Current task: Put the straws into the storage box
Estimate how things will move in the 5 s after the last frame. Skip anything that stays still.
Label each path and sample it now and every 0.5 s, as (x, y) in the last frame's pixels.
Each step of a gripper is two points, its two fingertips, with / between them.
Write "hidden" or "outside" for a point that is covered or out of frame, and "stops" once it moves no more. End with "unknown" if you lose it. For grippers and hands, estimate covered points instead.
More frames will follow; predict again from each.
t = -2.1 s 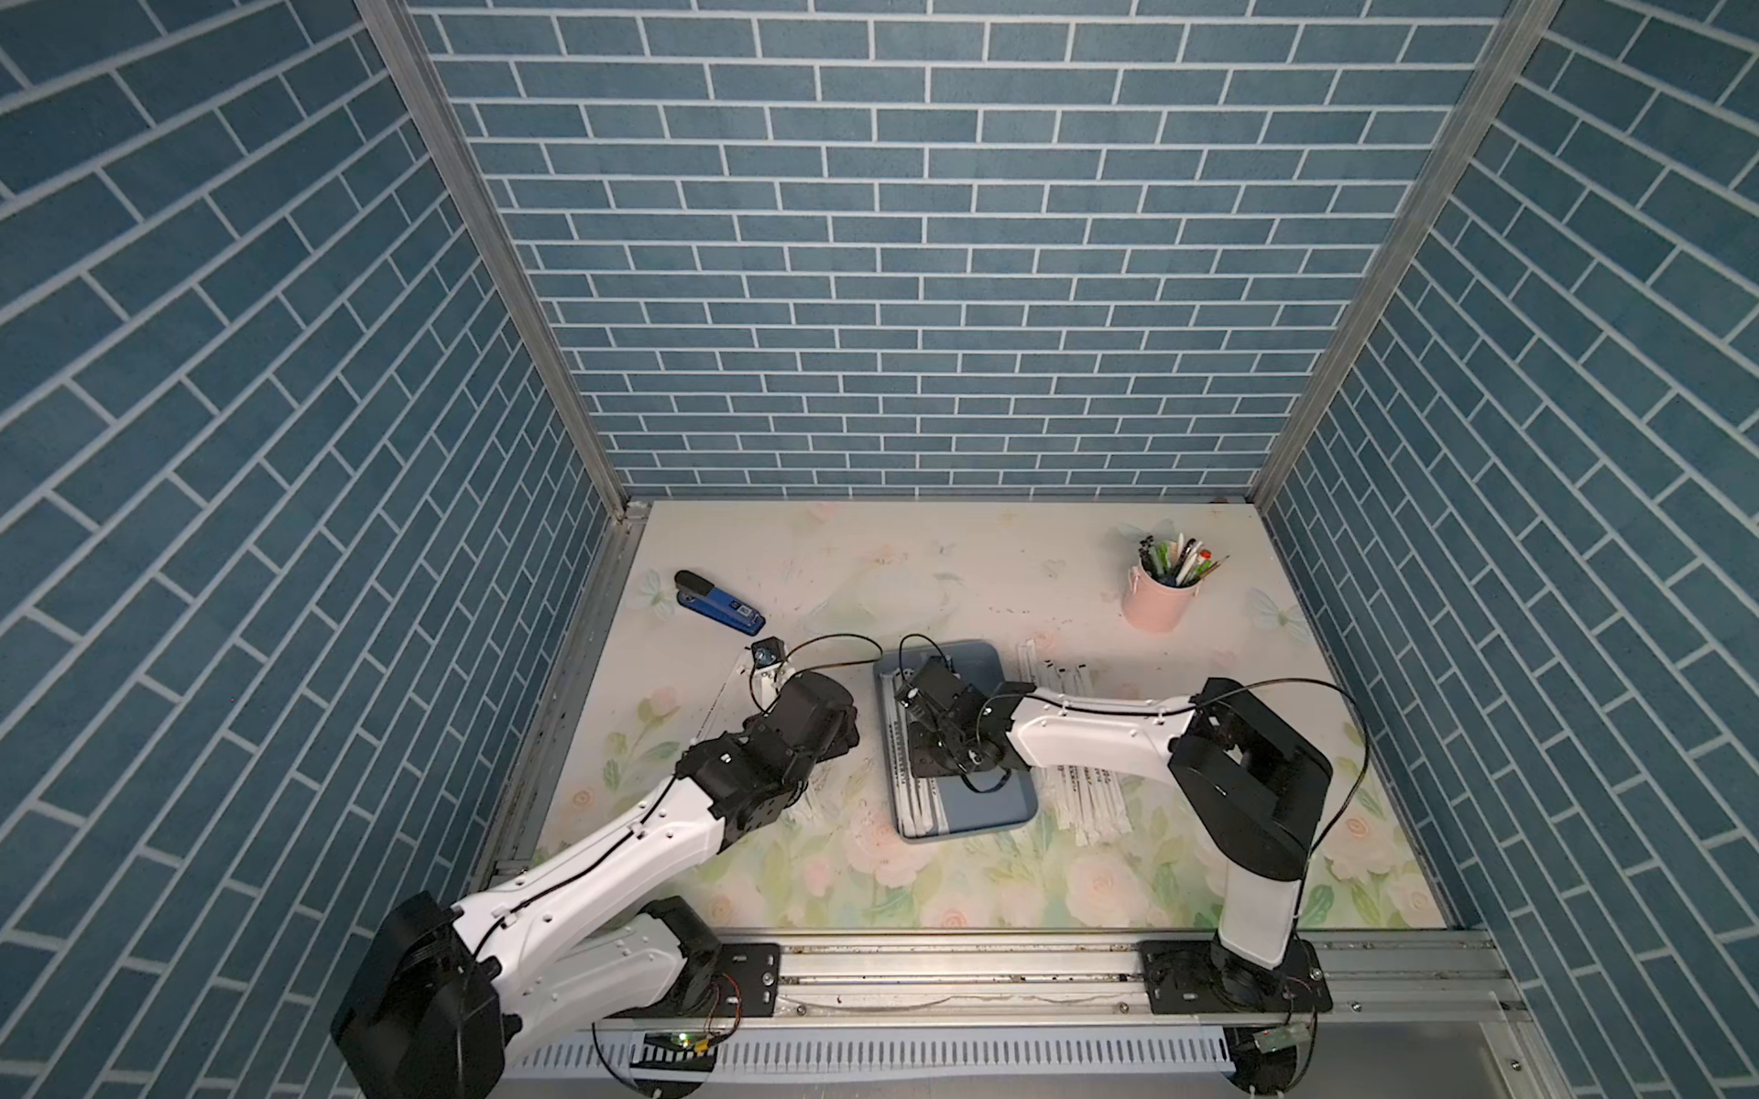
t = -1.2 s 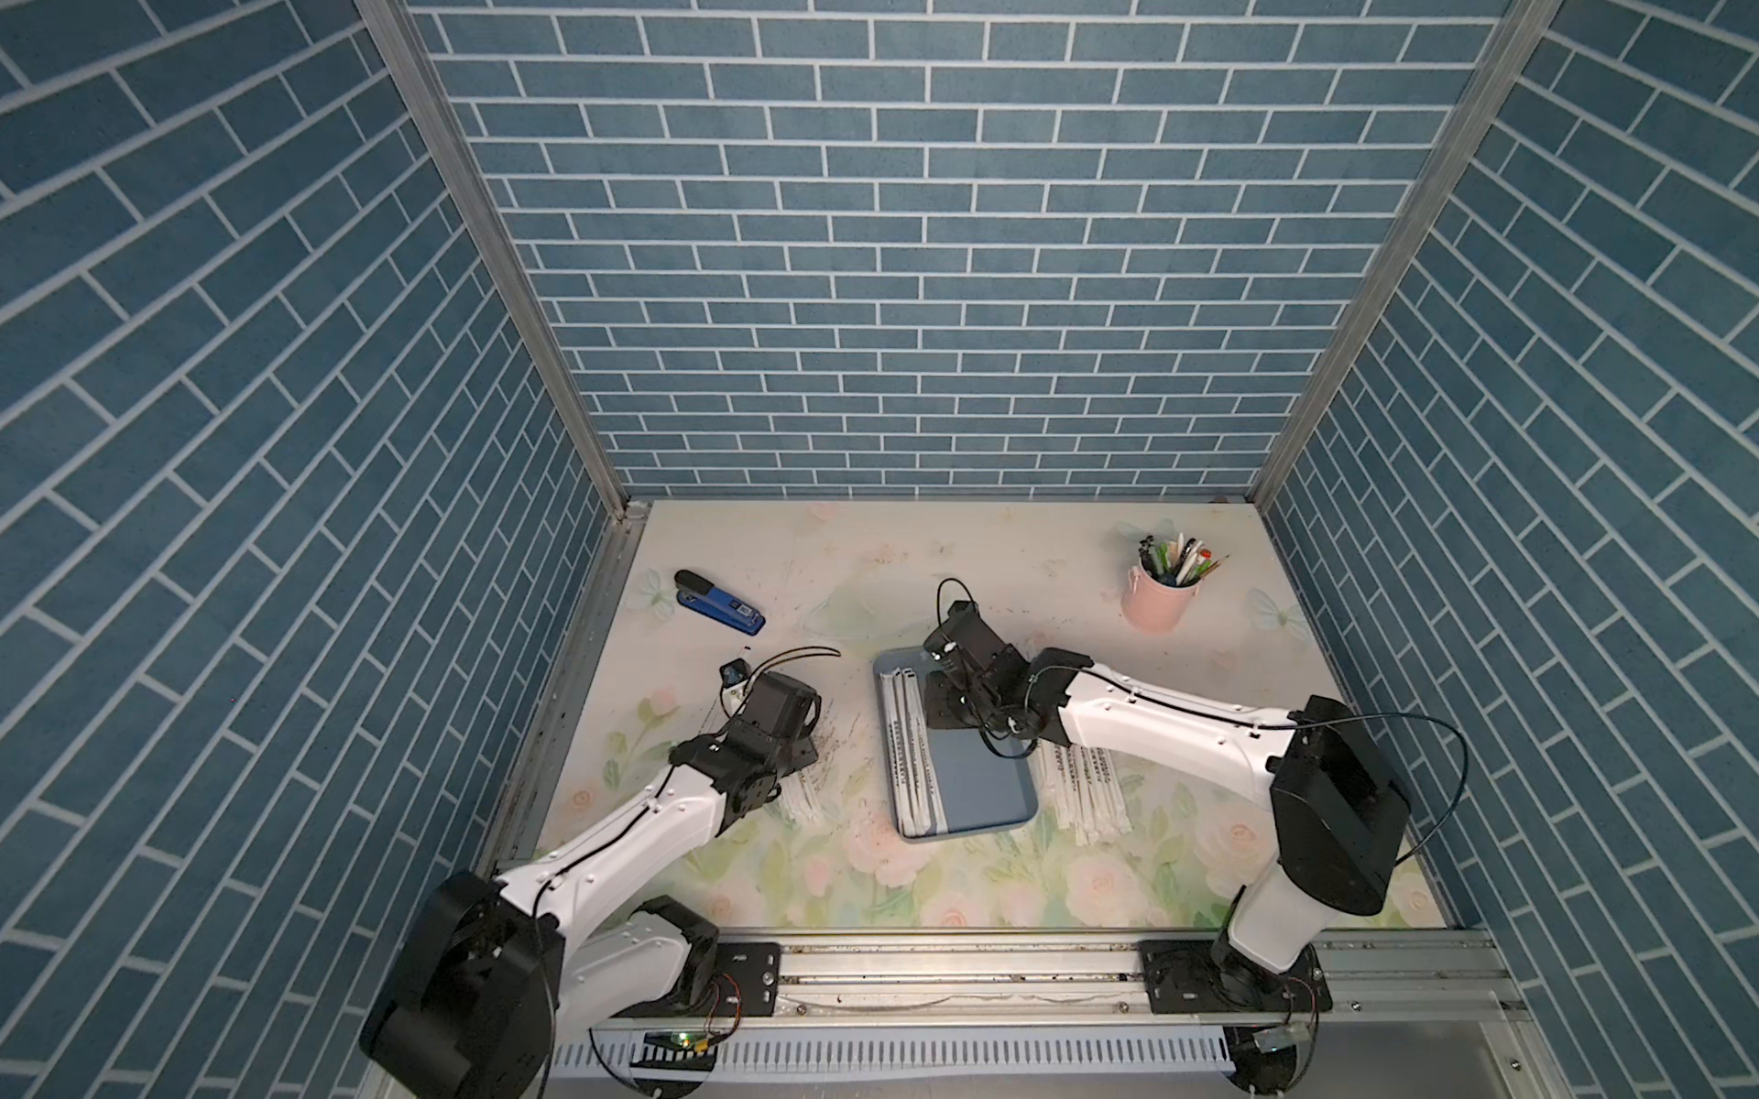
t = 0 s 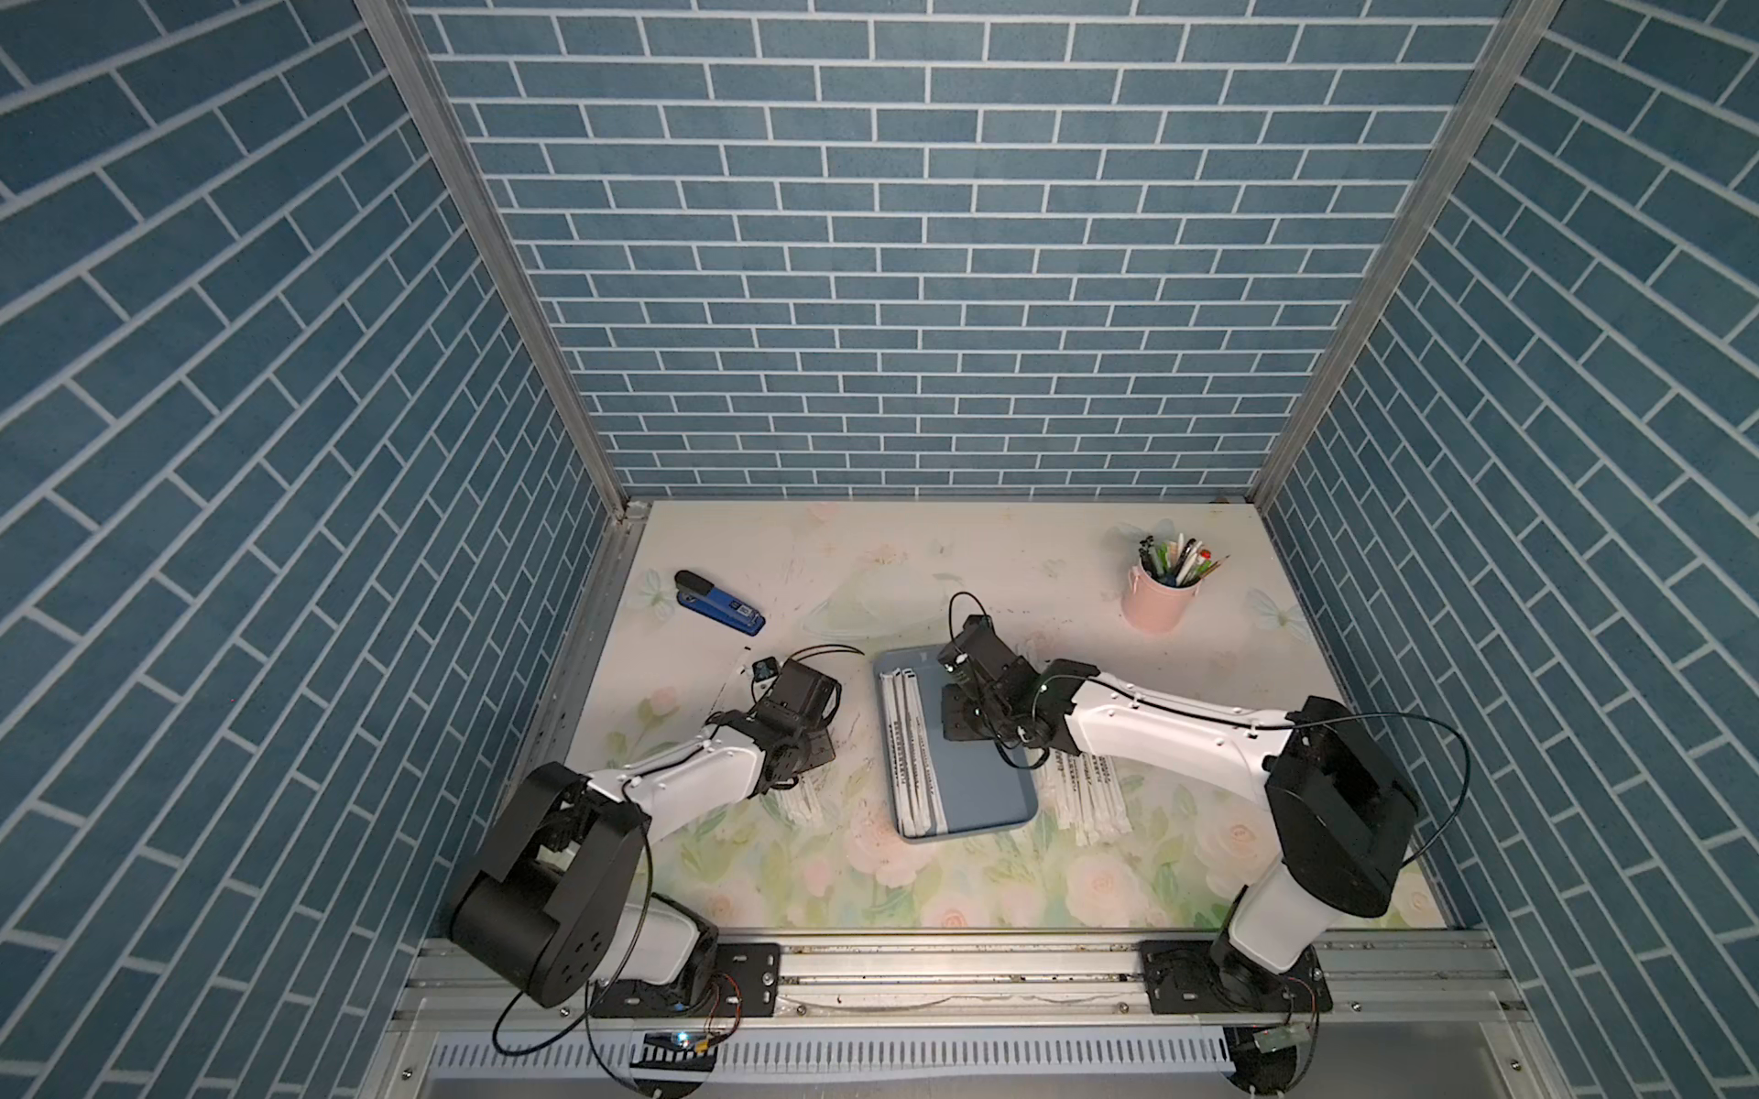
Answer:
white wrapped straw: (808, 745) (808, 745) (812, 741) (815, 736) (822, 725) (904, 735) (939, 744) stops
robot's left gripper: (794, 749)/(810, 743) (802, 741)/(810, 738) (808, 734)/(815, 732) (810, 732)/(812, 732) (816, 720)/(817, 720) (916, 707)/(918, 707) (940, 737)/(942, 737) (938, 742)/(939, 741) (934, 742)/(940, 741) (926, 737)/(942, 734) (850, 651)/(909, 641)
robot's right gripper: (949, 710)/(964, 710) (949, 710)/(964, 710) (952, 707)/(966, 706) (960, 707)/(974, 707) (963, 703)/(976, 703) (994, 671)/(1007, 672) (1016, 673)/(1029, 675) (1016, 674)/(1028, 676) (1015, 675)/(1027, 676) (1017, 675)/(1028, 676) (1102, 718)/(1110, 719)

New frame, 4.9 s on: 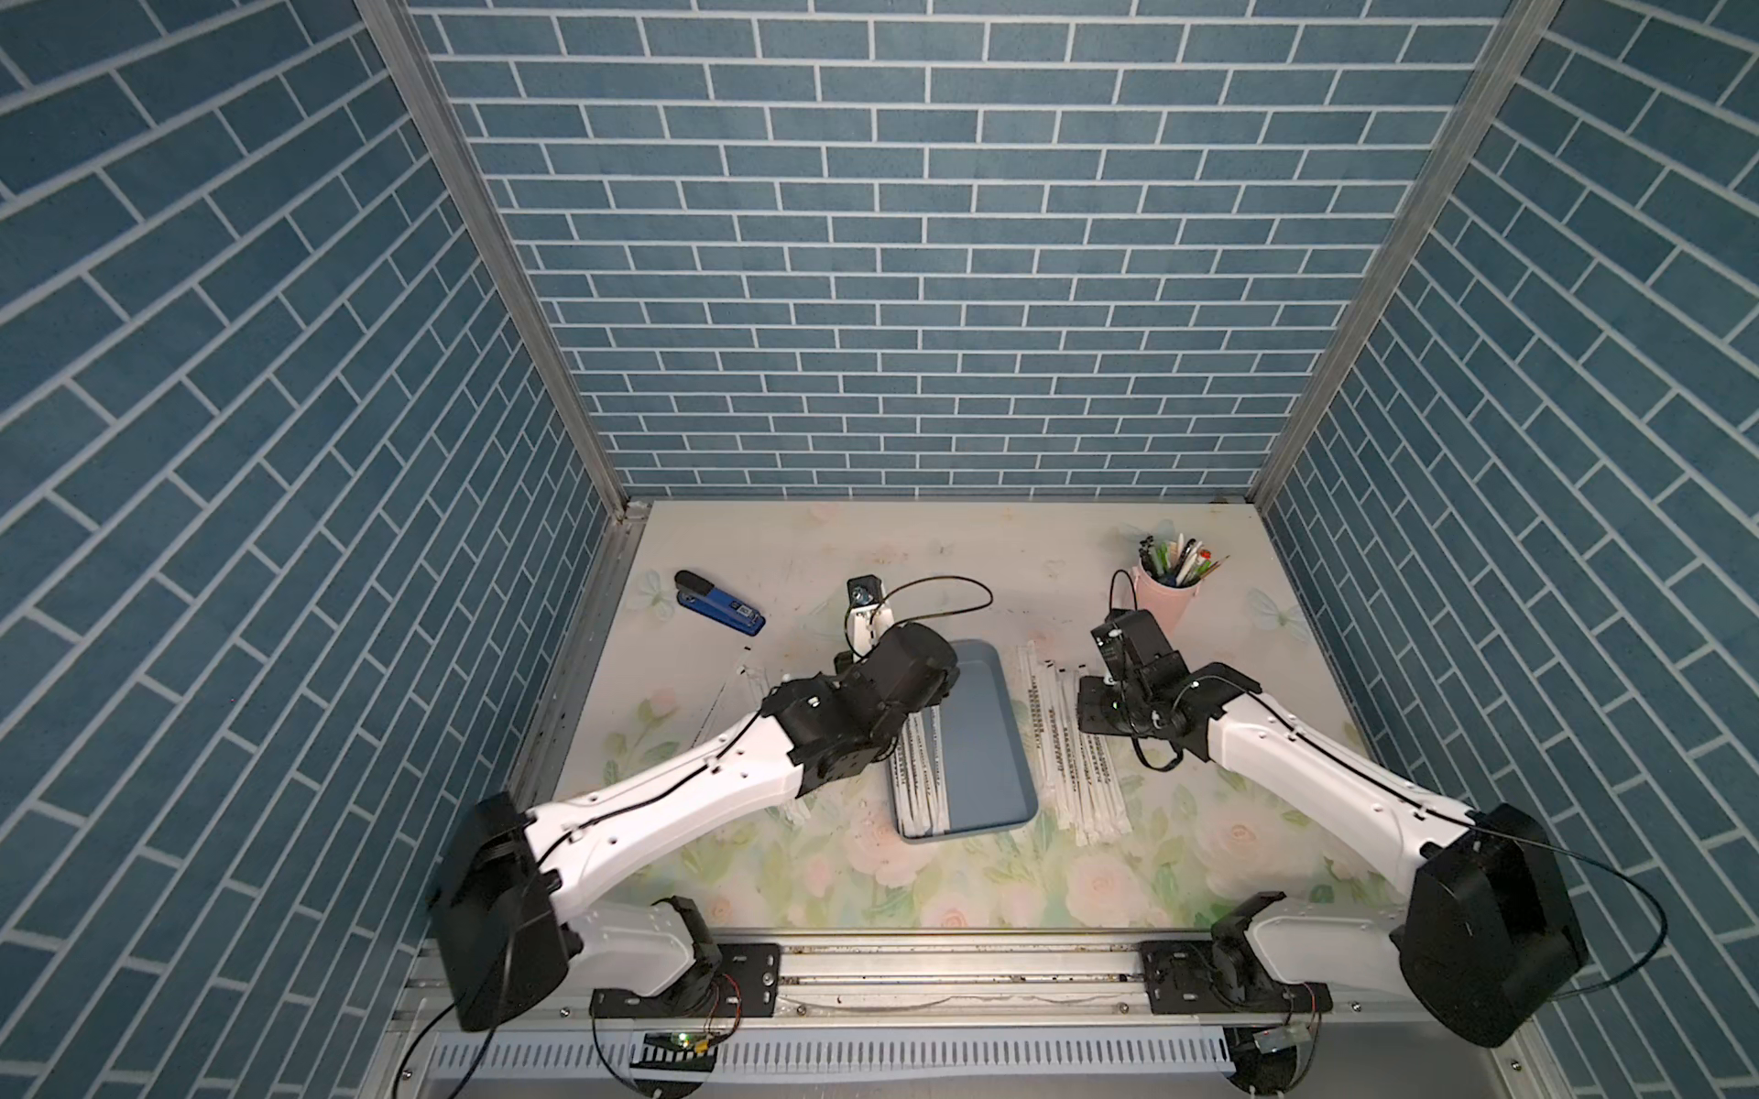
white wrapped straw: (1105, 747) (1105, 747) (1105, 747) (1109, 741) (1062, 721) (989, 725) (955, 740) (942, 746) stops
robot's left gripper: (878, 654)/(931, 644) (816, 670)/(875, 661) (830, 674)/(888, 666) (832, 674)/(889, 667) (833, 676)/(891, 668) (829, 679)/(886, 669) (821, 681)/(878, 670) (818, 683)/(875, 671) (793, 705)/(837, 691) (767, 720)/(792, 709) (779, 736)/(802, 727)
robot's right gripper: (1090, 706)/(1096, 707) (1112, 737)/(1123, 737) (1100, 746)/(1110, 746) (1106, 747)/(1110, 747) (1095, 733)/(1097, 733) (967, 726)/(968, 726) (950, 754)/(951, 754) (938, 754)/(940, 754) (940, 746)/(958, 748) (944, 729)/(956, 730) (945, 722)/(956, 723)

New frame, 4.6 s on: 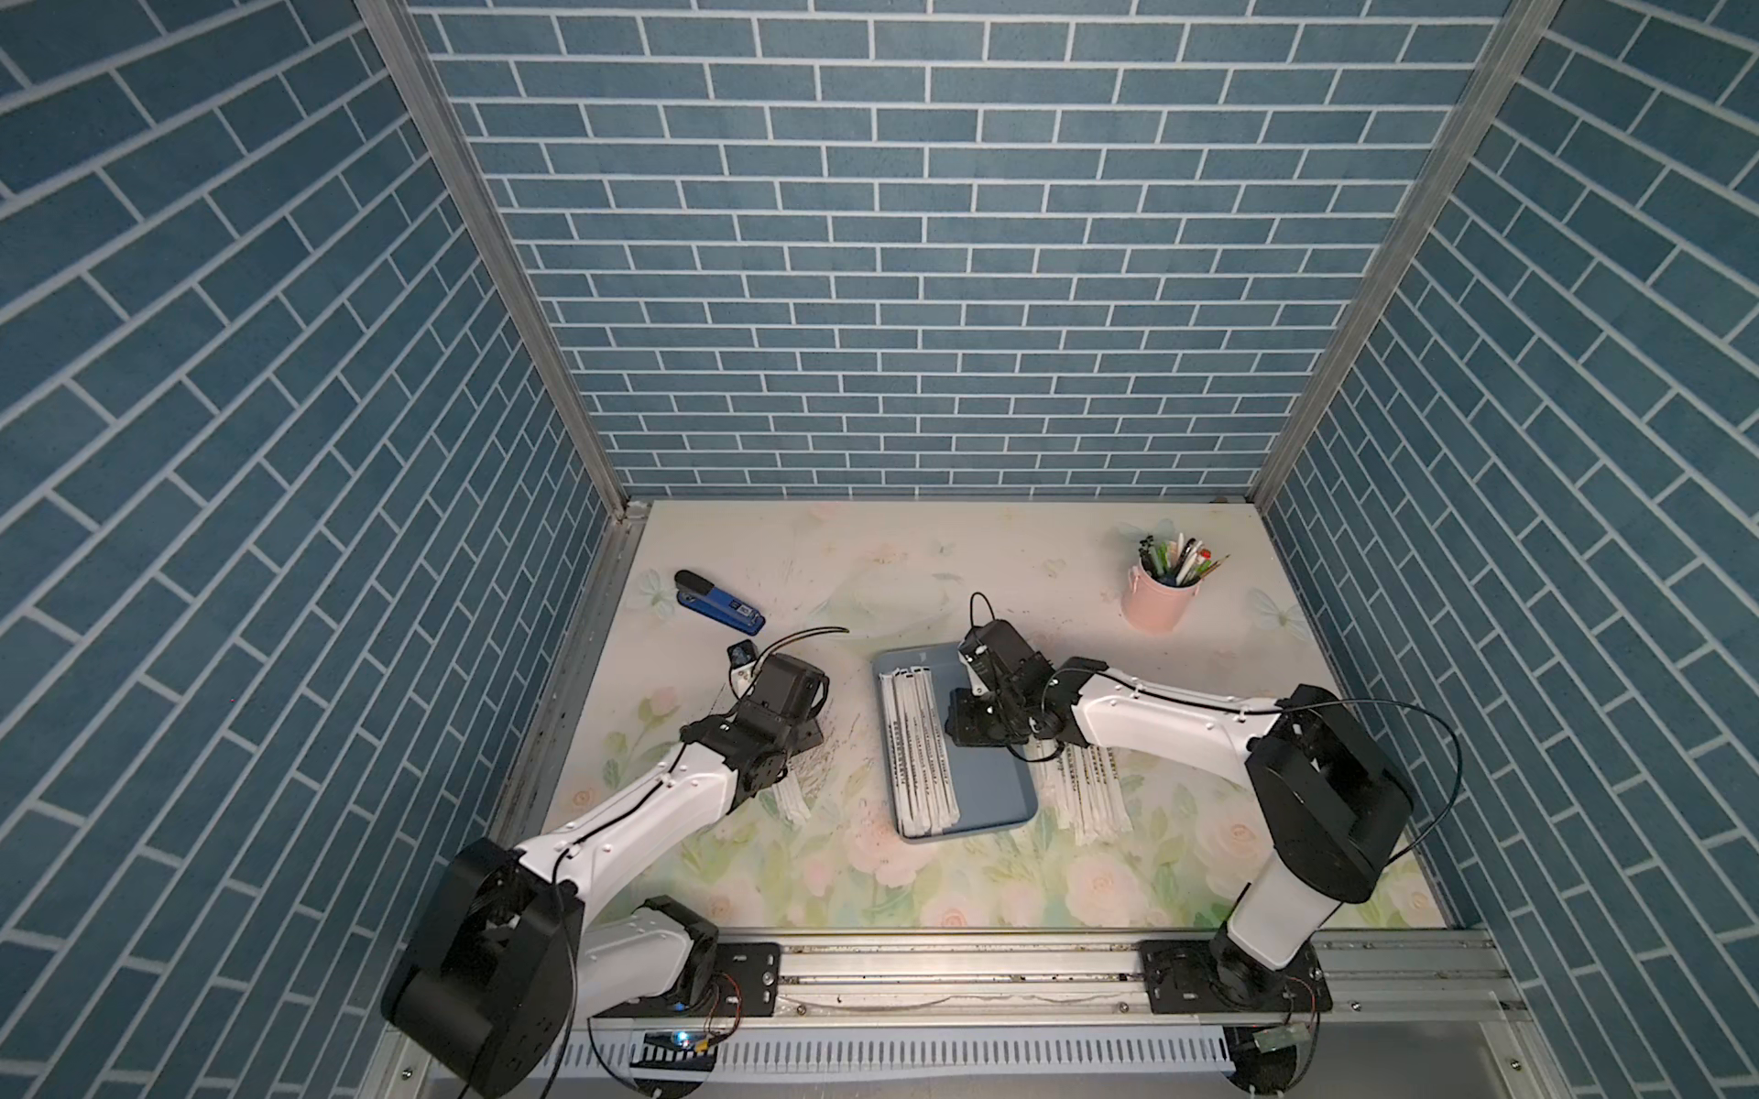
white wrapped straw: (797, 745) (797, 745) (797, 745) (797, 745) (797, 745) (803, 741) (810, 728) (888, 712) (938, 729) (954, 740) (956, 742)
robot's left gripper: (774, 726)/(798, 716) (780, 735)/(803, 726) (784, 736)/(806, 727) (781, 743)/(803, 734) (788, 742)/(800, 737) (803, 738)/(804, 737) (812, 732)/(813, 732) (868, 701)/(870, 701) (946, 735)/(947, 734) stops
robot's right gripper: (945, 728)/(955, 729) (944, 721)/(956, 722) (944, 718)/(956, 718) (945, 718)/(956, 718) (945, 718)/(957, 718) (948, 715)/(959, 715) (950, 718)/(962, 718) (967, 697)/(978, 698) (1022, 672)/(1033, 674) stops

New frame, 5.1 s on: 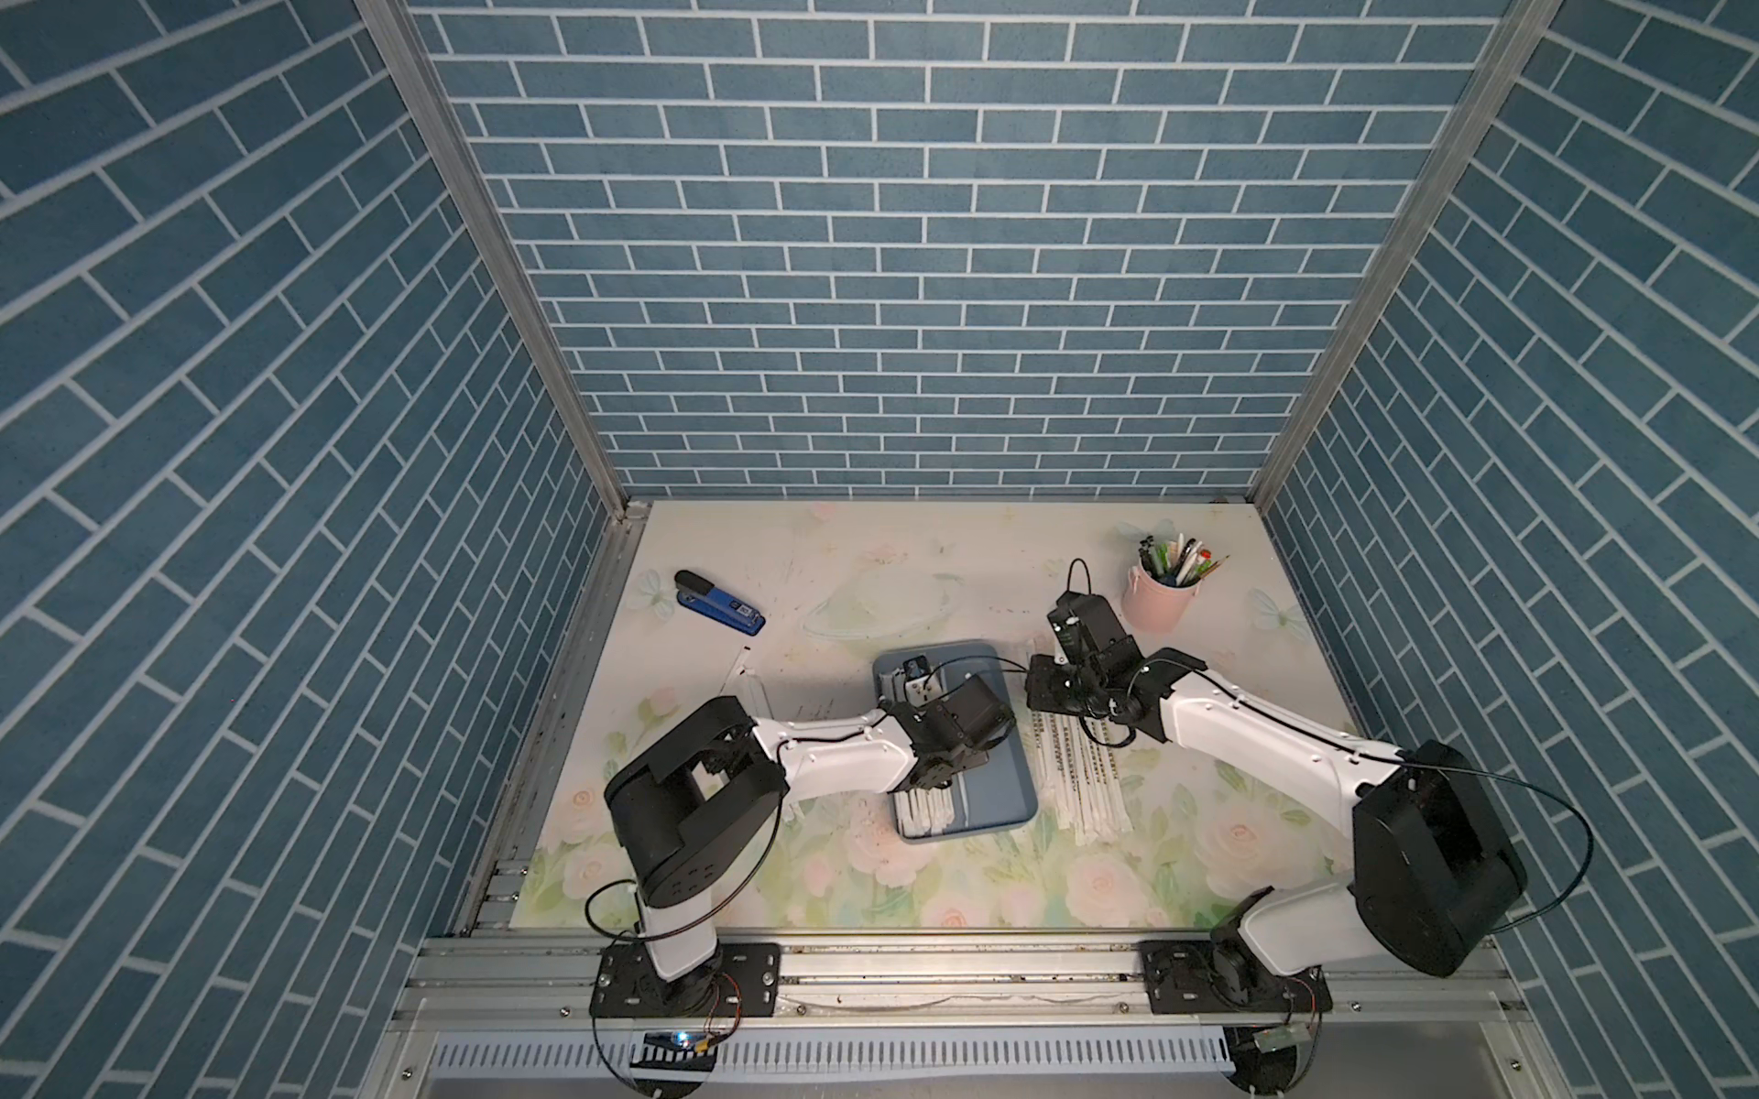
white wrapped straw: (1110, 753) (1110, 753) (1110, 753) (1110, 753) (1110, 753) (1110, 753) (1110, 753) (1110, 753) (1115, 746) (1059, 734) (967, 724)
robot's left gripper: (947, 745)/(958, 741) (936, 719)/(957, 714) (823, 703)/(860, 690) (832, 709)/(867, 698) (837, 711)/(872, 700) (838, 712)/(872, 701) (832, 696)/(874, 685) (861, 696)/(910, 690) (867, 696)/(916, 691) (856, 691)/(906, 684) (790, 701)/(839, 684)
robot's right gripper: (1026, 684)/(1036, 686) (1023, 691)/(1030, 692) (971, 735)/(982, 736) (957, 743)/(968, 744) (951, 745)/(957, 745) (943, 744)/(953, 744) (1045, 697)/(1058, 699) (1108, 755)/(1124, 755) (1113, 758)/(1118, 758) (1075, 718)/(1078, 718) (968, 734)/(969, 735)

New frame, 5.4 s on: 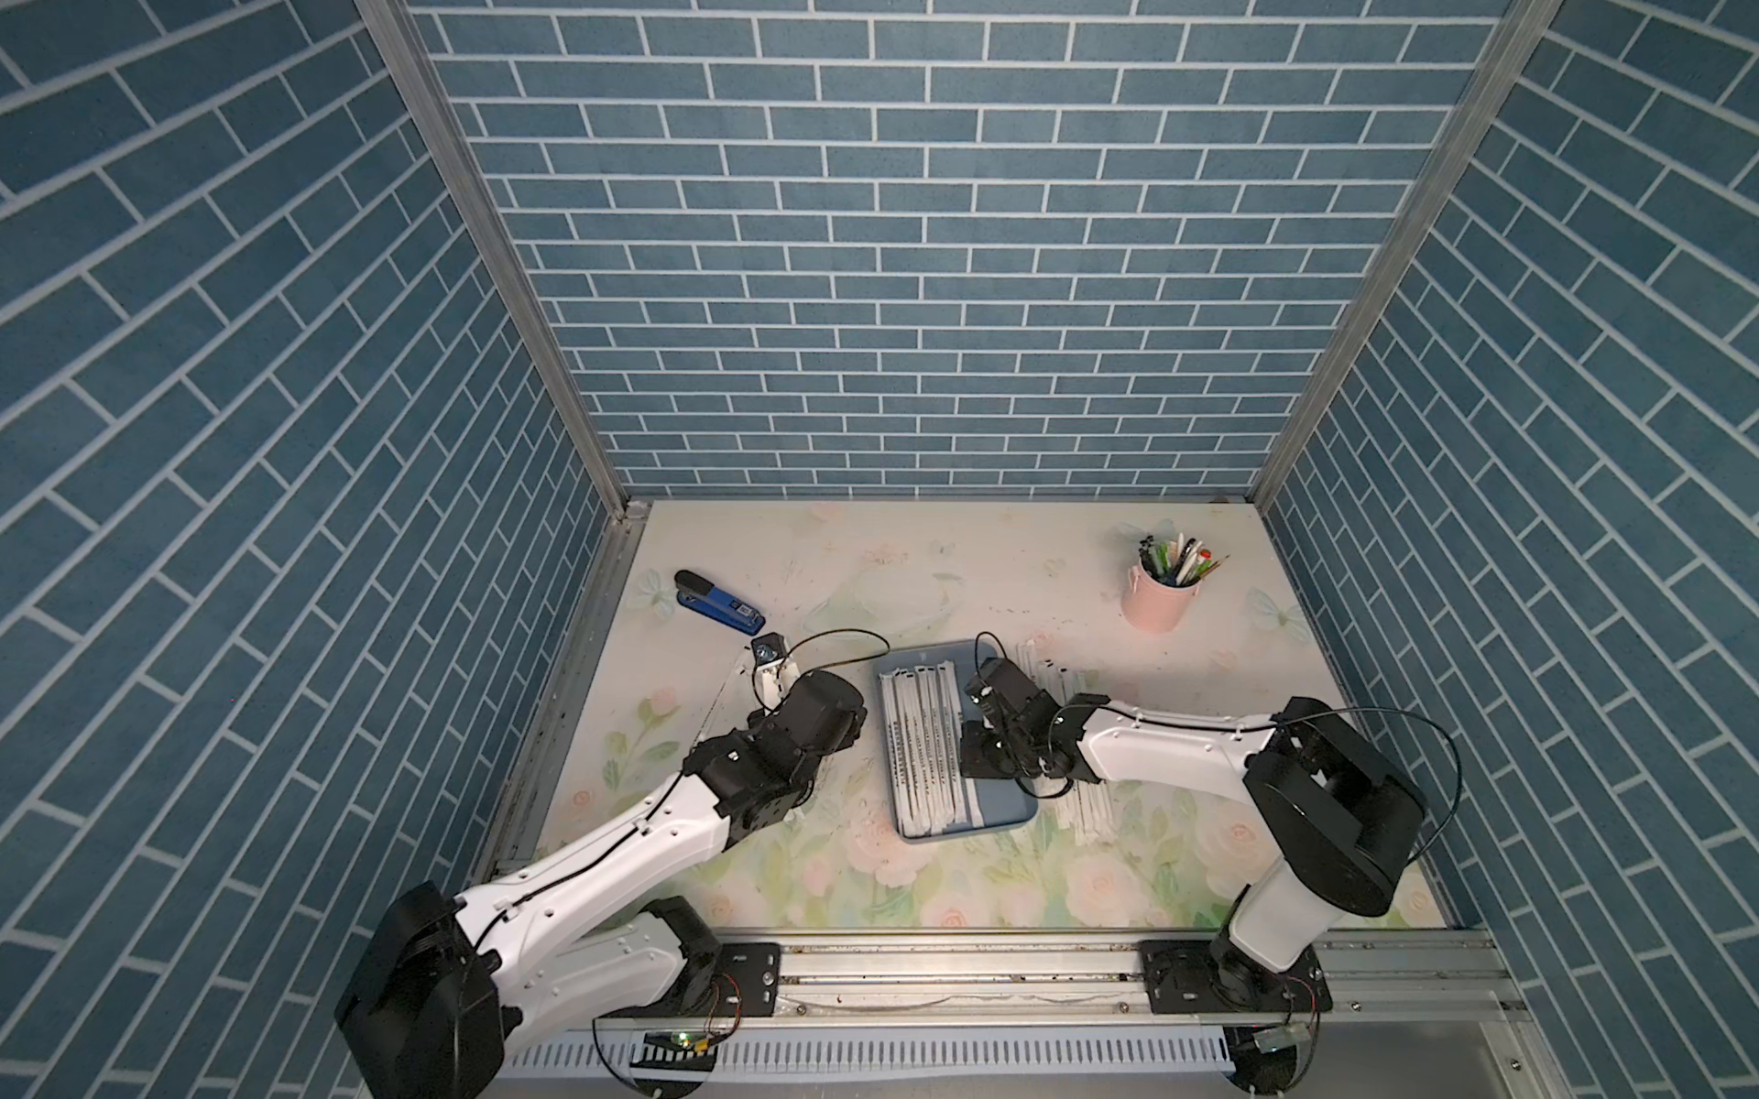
white wrapped straw: (786, 747) (786, 747) (786, 747) (786, 747) (786, 747) (786, 747) (786, 747) (796, 739) (818, 723) (928, 733) (965, 738)
robot's left gripper: (791, 709)/(839, 693) (790, 711)/(839, 694) (791, 710)/(836, 695) (741, 755)/(768, 740) (763, 757)/(780, 749) (773, 747)/(788, 741) (778, 749)/(788, 745) (789, 743)/(790, 743) (820, 716)/(821, 716) (954, 725)/(956, 724) (973, 742)/(974, 741)
robot's right gripper: (965, 757)/(966, 758) (959, 761)/(969, 761) (955, 751)/(969, 752) (950, 714)/(967, 713) (954, 715)/(970, 714) (956, 715)/(972, 715) (960, 717)/(974, 717) (961, 715)/(976, 714) (971, 704)/(986, 704) (1038, 662)/(1053, 665) (1047, 675)/(1062, 677)

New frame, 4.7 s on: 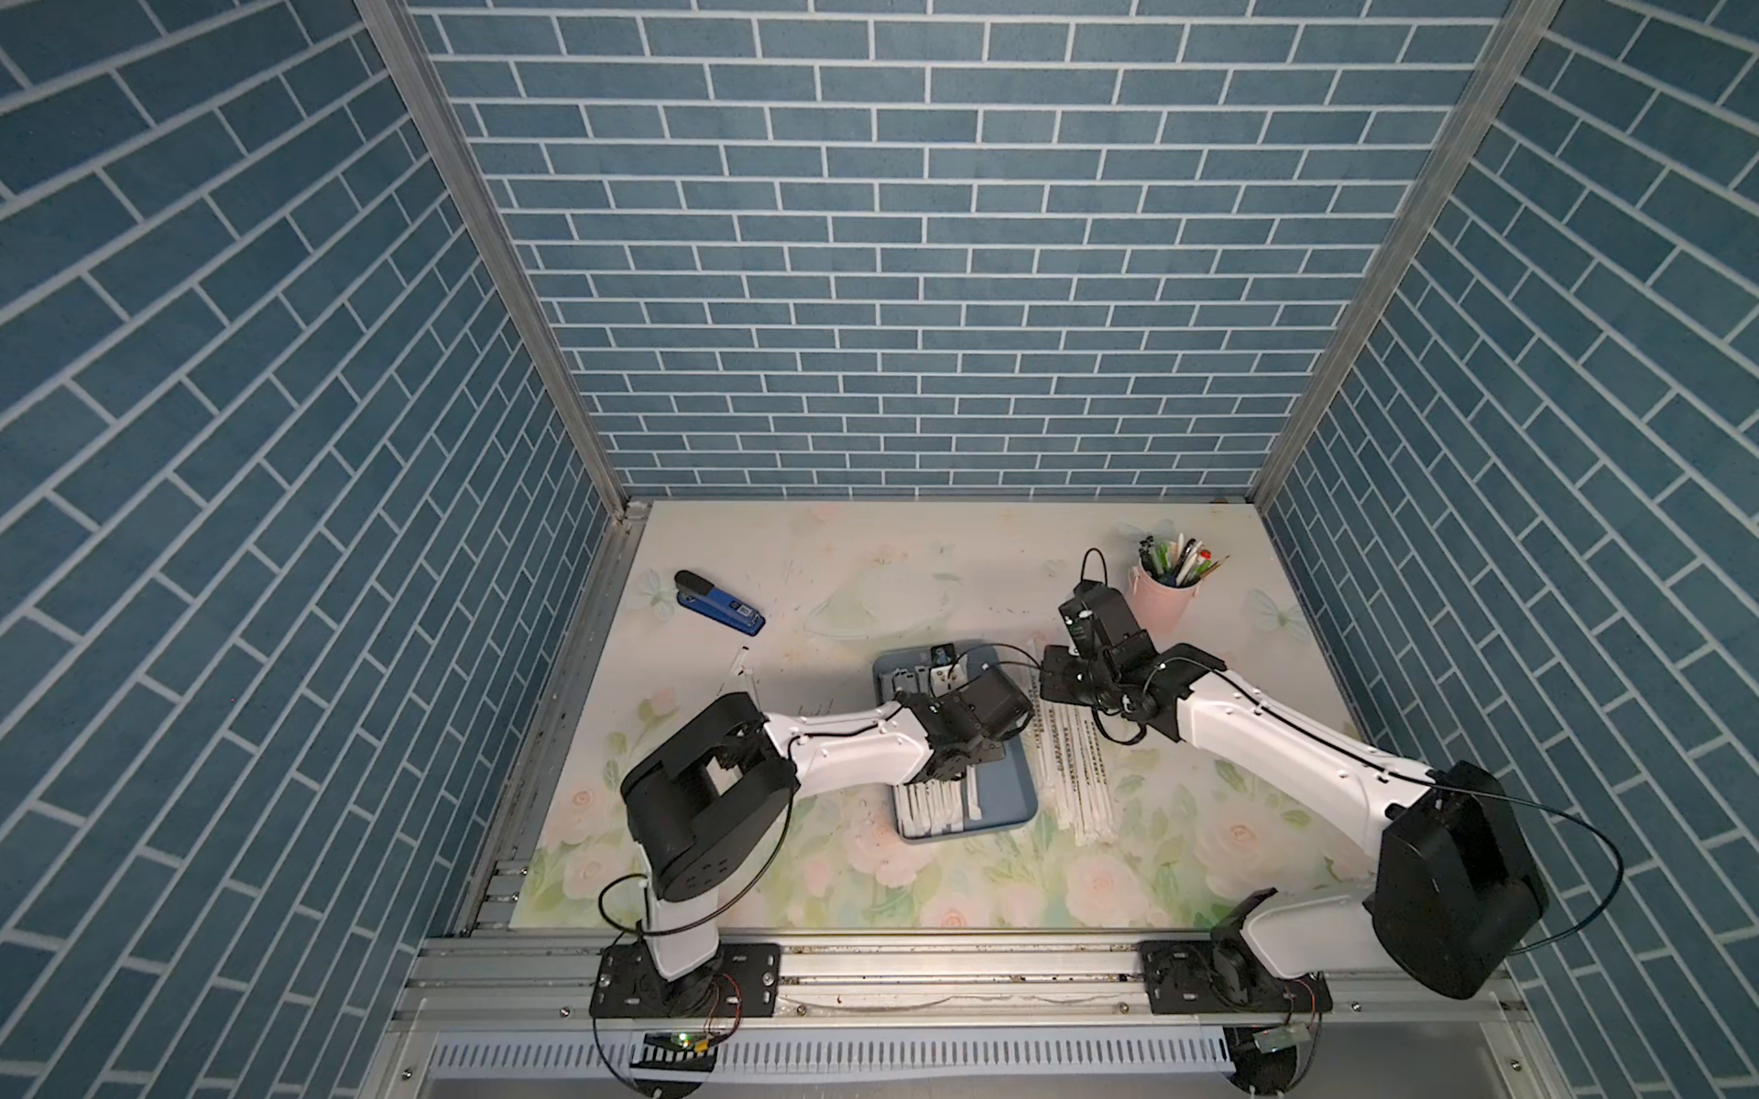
white wrapped straw: (1097, 753) (1097, 753) (1097, 753) (1097, 753) (1097, 753) (1097, 753) (1097, 751) (1099, 748) (1102, 737) (1061, 717) (992, 717)
robot's left gripper: (970, 732)/(971, 732) (972, 742)/(974, 742) (967, 743)/(972, 743) (963, 737)/(975, 735) (893, 669)/(943, 660) (776, 678)/(833, 661) (787, 675)/(842, 658) (789, 675)/(844, 659) (791, 678)/(845, 662) (781, 685)/(833, 666) (762, 694)/(814, 671)
robot's right gripper: (1042, 671)/(1057, 673) (1047, 675)/(1061, 677) (1045, 676)/(1059, 678) (1043, 678)/(1056, 680) (1087, 719)/(1104, 720) (1095, 757)/(1108, 757) (1099, 755)/(1109, 754) (1097, 749)/(1105, 749) (1108, 748)/(1109, 748) (1058, 718)/(1058, 718) (986, 727)/(987, 727)

